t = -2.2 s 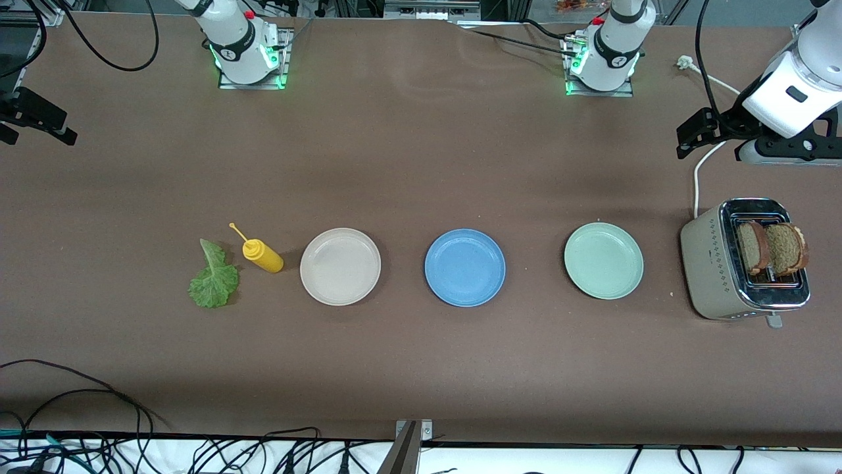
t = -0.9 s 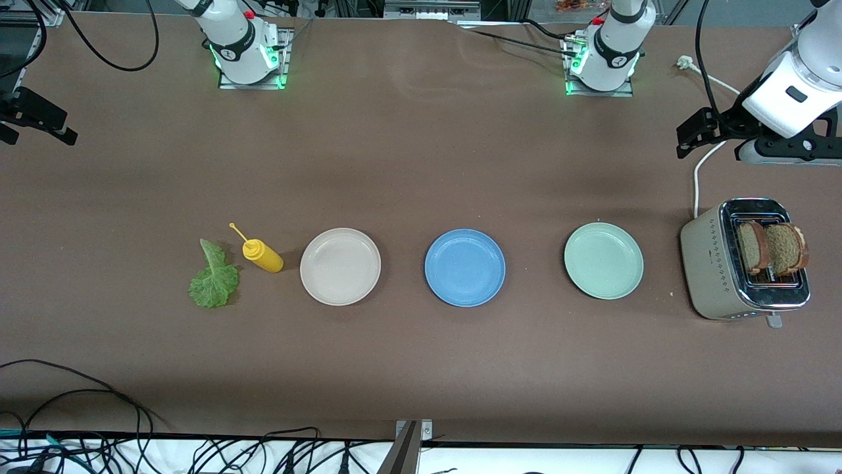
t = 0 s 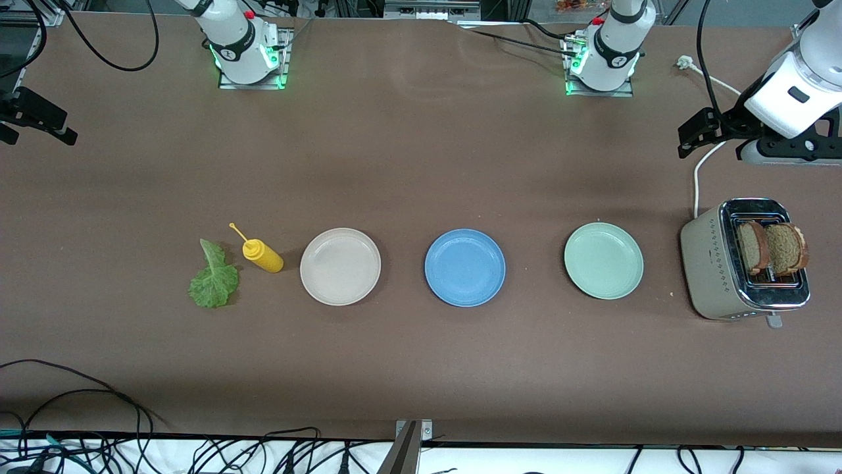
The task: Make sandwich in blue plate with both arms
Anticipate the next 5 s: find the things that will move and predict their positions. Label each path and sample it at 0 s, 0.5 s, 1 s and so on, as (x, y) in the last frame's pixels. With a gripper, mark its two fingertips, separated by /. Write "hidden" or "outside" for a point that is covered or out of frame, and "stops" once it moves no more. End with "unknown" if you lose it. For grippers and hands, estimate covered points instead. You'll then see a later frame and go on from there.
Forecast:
robot's left gripper: (682, 153)/(735, 154) (683, 151)/(736, 152) (686, 150)/(739, 151) (686, 150)/(739, 151) (700, 158)/(751, 157) (752, 203)/(801, 205) (746, 245)/(794, 249) (737, 252)/(779, 256) (744, 246)/(760, 247) (750, 242)/(757, 243) (775, 225)/(780, 226)

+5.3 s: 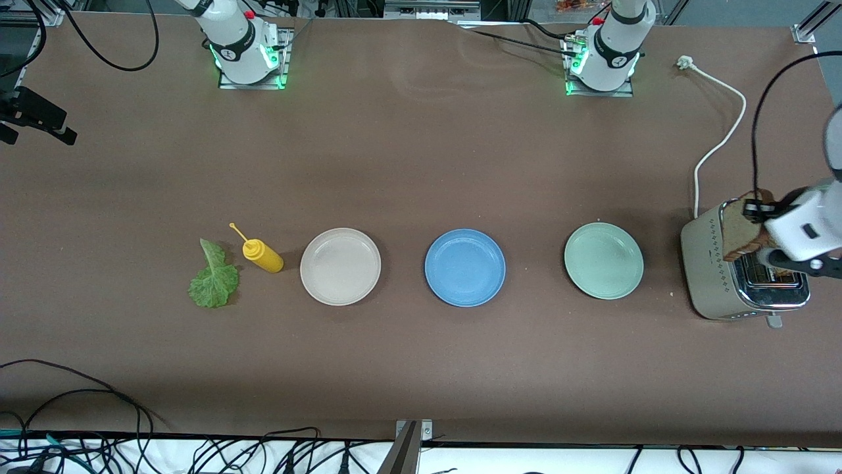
slice of toast: (743, 226) (649, 217) (558, 221) (499, 236) (470, 249) (456, 258) (460, 262) stops
robot's left gripper: (756, 217)/(762, 218) (660, 202)/(664, 204) (563, 219)/(566, 221) (497, 235)/(500, 237) (468, 249)/(471, 250) (466, 254)/(470, 256) (472, 256)/(487, 272) (502, 261)/(523, 286) (562, 249)/(588, 279) (609, 219)/(644, 251) (642, 187)/(688, 214)
robot's right gripper: (17, 139)/(72, 140) (17, 139)/(72, 140) (17, 139)/(72, 140) (17, 139)/(72, 140) (16, 139)/(71, 140) (13, 139)/(69, 139) (13, 139)/(69, 139) (13, 139)/(68, 139) (10, 138)/(65, 139) (18, 140)/(73, 140) (67, 165)/(119, 162)

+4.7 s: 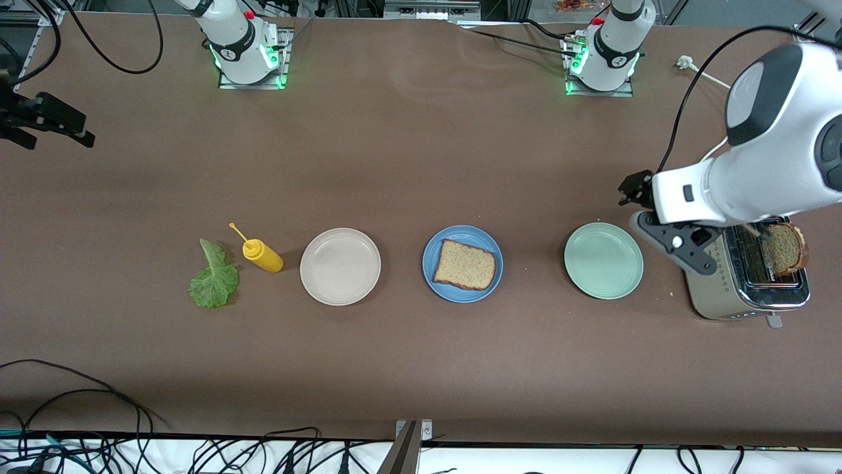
green lettuce leaf: (213, 276) (213, 276) (213, 276) (213, 276) (213, 276) (213, 276) (212, 277) (211, 279) (210, 280) (198, 274) (184, 265)
robot's left gripper: (624, 202)/(663, 233) (649, 184)/(698, 209) (658, 182)/(707, 206) (681, 184)/(732, 205) (707, 188)/(760, 206) (720, 194)/(772, 211) (692, 191)/(743, 203) (682, 168)/(734, 177) (679, 161)/(729, 171) stops
robot's right gripper: (35, 144)/(90, 143) (80, 180)/(130, 178) (100, 213)/(147, 211) (115, 243)/(159, 240) (143, 256)/(184, 253) (165, 270)/(202, 267) (184, 264)/(218, 261) (197, 266)/(230, 261) (212, 264)/(220, 263) (210, 265)/(213, 264) (193, 248)/(195, 247)

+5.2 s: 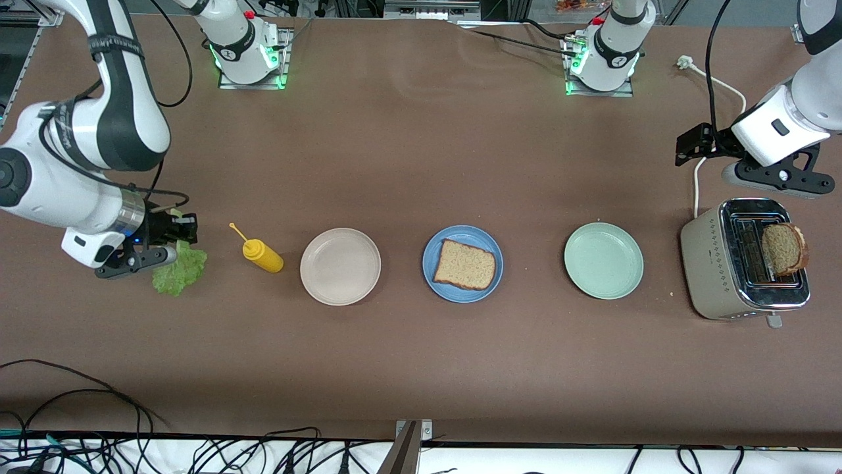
green lettuce leaf: (179, 262) (232, 239) (292, 229) (359, 225) (405, 225) (436, 231) (452, 246) (458, 254) stops
robot's right gripper: (190, 239)/(192, 238) (239, 215)/(242, 214) (297, 204)/(300, 204) (384, 200)/(387, 200) (434, 207)/(436, 208) (460, 220)/(463, 221) (475, 239)/(477, 240) (482, 249)/(484, 250) (479, 248)/(488, 253) (469, 240)/(498, 251) (457, 236)/(488, 249)

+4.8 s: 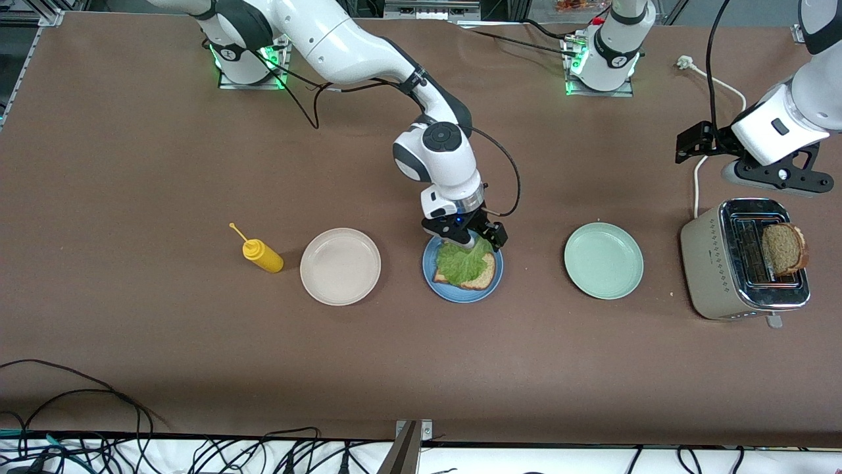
robot's right gripper: (466, 237)/(496, 250) (440, 231)/(474, 243) (388, 226)/(428, 234) (312, 218)/(356, 218) (228, 205)/(273, 200) (171, 180)/(220, 173) (115, 170)/(167, 166) (99, 164)/(151, 160) (90, 163)/(143, 159) stops

